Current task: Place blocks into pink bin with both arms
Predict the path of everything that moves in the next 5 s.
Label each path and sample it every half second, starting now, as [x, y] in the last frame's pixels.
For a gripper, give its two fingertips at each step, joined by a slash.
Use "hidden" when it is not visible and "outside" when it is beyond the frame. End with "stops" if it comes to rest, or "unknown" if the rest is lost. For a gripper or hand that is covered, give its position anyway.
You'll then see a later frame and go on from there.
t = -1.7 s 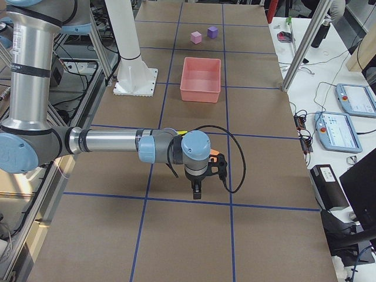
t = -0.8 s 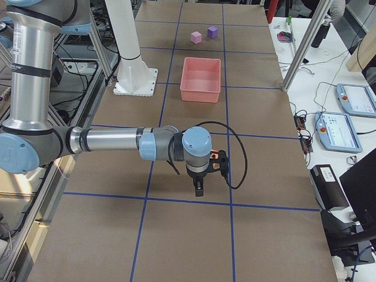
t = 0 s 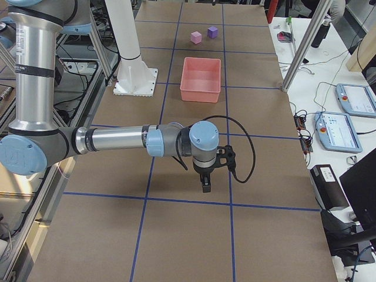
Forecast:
pink block: [196, 38] [196, 38] [196, 38] [196, 38] [196, 38] [196, 38] [199, 37] [202, 36] [208, 36] [205, 45] [203, 55]
robot's left gripper: [212, 2]/[213, 5] [207, 14]/[211, 19] [201, 25]/[206, 30] [196, 28]/[201, 33] [194, 31]/[199, 36] [194, 34]/[199, 39] [195, 35]/[199, 39] [196, 33]/[199, 36] [206, 34]/[210, 37] [204, 44]/[209, 46] [200, 53]/[206, 56]
robot's right gripper: [203, 167]/[206, 188] [201, 169]/[204, 189] [202, 167]/[205, 188] [202, 167]/[205, 188] [201, 168]/[204, 188] [201, 167]/[204, 188] [202, 167]/[205, 188] [206, 161]/[209, 181] [211, 141]/[213, 160] [204, 131]/[204, 149] [197, 128]/[196, 143]

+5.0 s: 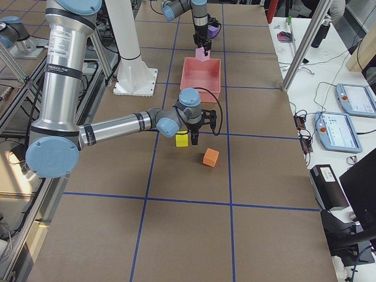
pink block: [203, 54] [201, 64] [200, 74] [199, 83] stops
yellow block: [182, 139] [182, 139] [182, 139] [183, 138] [190, 123] [198, 108] [205, 94] [205, 85] [206, 76] [207, 70] [209, 83]
robot's left gripper: [201, 52]/[206, 56] [197, 57]/[202, 61] [197, 59]/[202, 63] [195, 57]/[203, 63] [196, 56]/[204, 62] [200, 44]/[205, 50] [208, 28]/[210, 36] [213, 19]/[213, 26] [213, 13]/[215, 21] [212, 17]/[216, 24] [214, 22]/[219, 27]
robot's right gripper: [197, 128]/[197, 144] [189, 127]/[190, 141] [184, 129]/[186, 142] [182, 131]/[183, 145] [184, 133]/[185, 142] [192, 119]/[192, 128] [205, 86]/[205, 94] [202, 69]/[204, 75] [204, 63]/[206, 69] [206, 65]/[208, 70] [206, 62]/[210, 71]

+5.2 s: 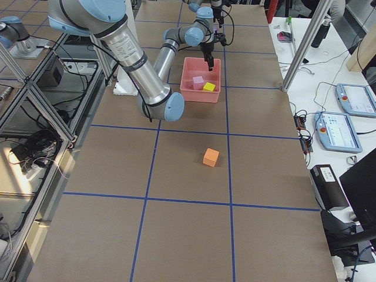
purple block: [213, 32] hidden hidden hidden hidden [220, 24] [224, 23] [228, 21] [229, 22] stops
robot's left gripper: [214, 22]/[219, 28] [213, 25]/[219, 31] [211, 26]/[217, 31] [209, 29]/[215, 34] [210, 30]/[214, 34] [216, 23]/[220, 27] [222, 21]/[226, 25] [226, 20]/[230, 24] [227, 21]/[232, 25] stops
robot's right gripper: [206, 62]/[210, 71] [209, 61]/[213, 70] [216, 62]/[221, 71] [223, 71]/[230, 80] [228, 79]/[235, 88] [232, 97]/[239, 108] [229, 128]/[232, 141] [229, 146]/[226, 161] [225, 147]/[221, 161] [217, 147]/[213, 161] [214, 146]/[210, 160]

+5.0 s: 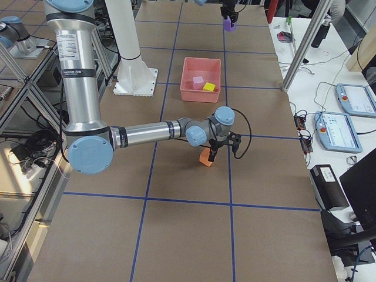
purple block: [229, 25] [229, 25] [229, 26] [227, 30] [223, 40] [218, 52] [214, 63] [213, 71] [211, 80] stops
orange block: [207, 157] [207, 157] [207, 157] [207, 157] [207, 158] [207, 158] [208, 157] [209, 154] [209, 150] [211, 120] [211, 80]
robot's left gripper: [226, 23]/[231, 27] [225, 24]/[231, 28] [225, 25]/[231, 28] [224, 27]/[229, 31] [220, 38]/[226, 41] [216, 52]/[223, 55] [209, 59]/[216, 64] [207, 58]/[216, 64] [207, 51]/[217, 56] [209, 31]/[215, 38] [212, 17]/[214, 25]
robot's right gripper: [215, 146]/[211, 160] [210, 149]/[206, 163] [214, 146]/[208, 160] [213, 149]/[207, 162] [211, 150]/[205, 163] [209, 150]/[203, 163] [208, 151]/[202, 164] [208, 153]/[203, 164] [210, 147]/[206, 156] [218, 110]/[214, 118] [211, 78]/[210, 86]

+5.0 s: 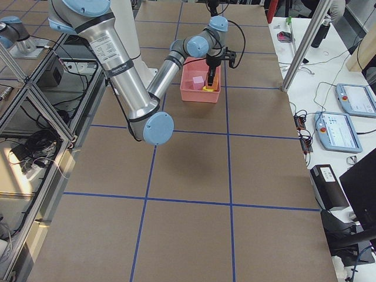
orange block: [212, 81] [200, 72] [197, 71] [196, 71] [203, 75] stops
robot's left gripper: [212, 17]/[214, 26] [213, 17]/[215, 25] [214, 19]/[216, 27] [214, 20]/[216, 28] [215, 20]/[216, 28] [219, 18]/[220, 27] [221, 2]/[220, 11] outside/[212, 2] outside outside outside
robot's right gripper: [212, 80]/[211, 87] [196, 68]/[198, 76] [194, 62]/[196, 69] [194, 57]/[195, 66] [198, 56]/[200, 67] [215, 77]/[220, 86] [229, 114]/[239, 125] [229, 141]/[238, 156] [221, 153]/[228, 170] [220, 163]/[224, 182] [216, 170]/[220, 189]

